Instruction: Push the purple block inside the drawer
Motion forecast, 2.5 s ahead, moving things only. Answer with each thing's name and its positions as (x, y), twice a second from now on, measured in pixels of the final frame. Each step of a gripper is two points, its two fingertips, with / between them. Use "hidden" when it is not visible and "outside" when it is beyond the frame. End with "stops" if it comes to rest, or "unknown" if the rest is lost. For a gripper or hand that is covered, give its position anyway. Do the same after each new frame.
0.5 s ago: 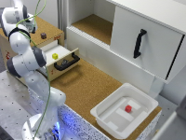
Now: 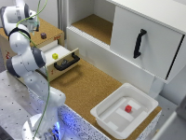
gripper: (31, 30)/(26, 30) (41, 27)/(30, 28) (42, 27)/(32, 30) (42, 29)/(37, 31) (43, 30)/(42, 31) (43, 32)/(43, 32)

